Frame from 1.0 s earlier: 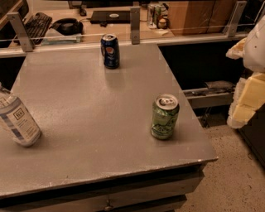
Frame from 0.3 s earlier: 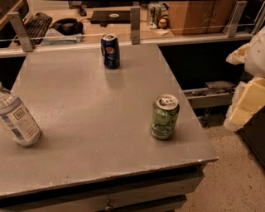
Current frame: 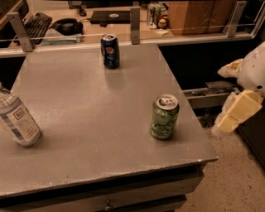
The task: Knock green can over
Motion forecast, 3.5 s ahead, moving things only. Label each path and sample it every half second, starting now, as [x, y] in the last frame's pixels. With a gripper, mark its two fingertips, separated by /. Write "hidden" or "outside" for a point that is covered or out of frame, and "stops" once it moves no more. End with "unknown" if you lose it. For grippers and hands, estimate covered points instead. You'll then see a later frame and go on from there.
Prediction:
green soda can: [165, 117] [165, 117] [165, 117] [155, 111] [137, 105] [122, 101] stops
robot gripper: [215, 132]/[219, 72] [194, 136]/[200, 82] [175, 136]/[181, 84] [155, 130]/[162, 78] [132, 117]/[142, 65] [113, 105]/[124, 52] [129, 109]/[136, 56] [147, 114]/[151, 62]

